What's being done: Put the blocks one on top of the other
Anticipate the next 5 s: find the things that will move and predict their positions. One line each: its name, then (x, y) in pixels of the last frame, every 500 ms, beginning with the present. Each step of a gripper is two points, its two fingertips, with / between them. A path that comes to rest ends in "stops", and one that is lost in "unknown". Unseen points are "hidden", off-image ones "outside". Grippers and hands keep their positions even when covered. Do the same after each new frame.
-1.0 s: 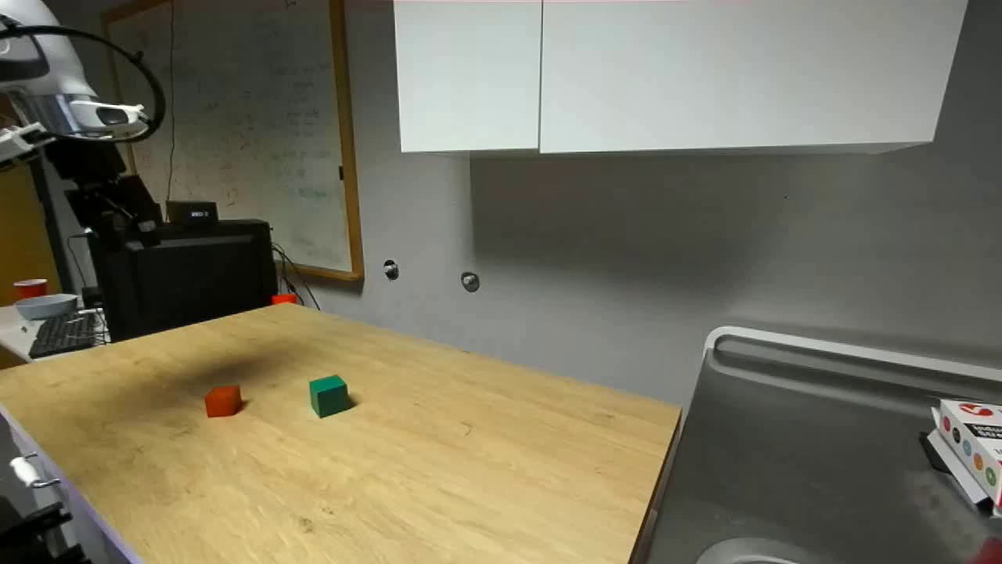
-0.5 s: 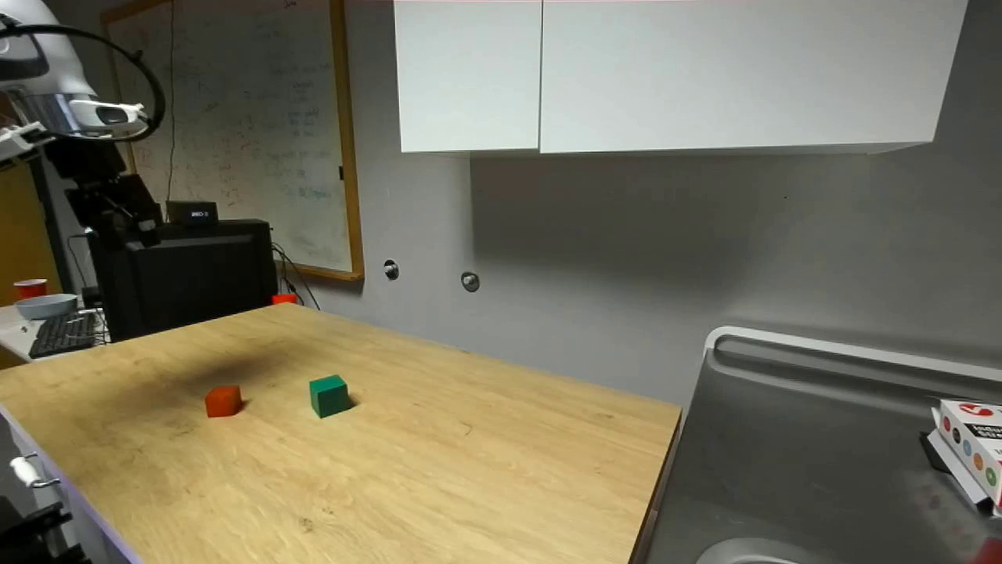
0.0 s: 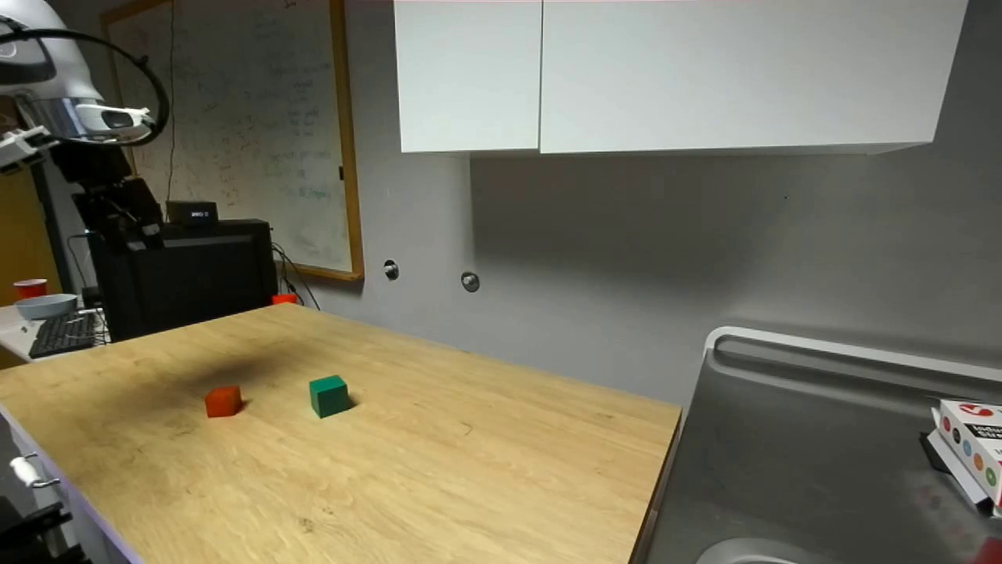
red block: (224, 401) (224, 401) (224, 401) (224, 401) (224, 401) (223, 401) (221, 398) (238, 382) (274, 356) (310, 349) (327, 368)
gripper: (155, 249)/(124, 254) (182, 280)/(155, 279) (204, 332)/(184, 320) (197, 375)/(186, 355) (215, 385)/(205, 364) (222, 399)/(215, 377) (215, 402)/(213, 387) (227, 392)/(225, 381) (272, 354)/(270, 344) (306, 350)/(304, 341) (323, 368)/(322, 358)

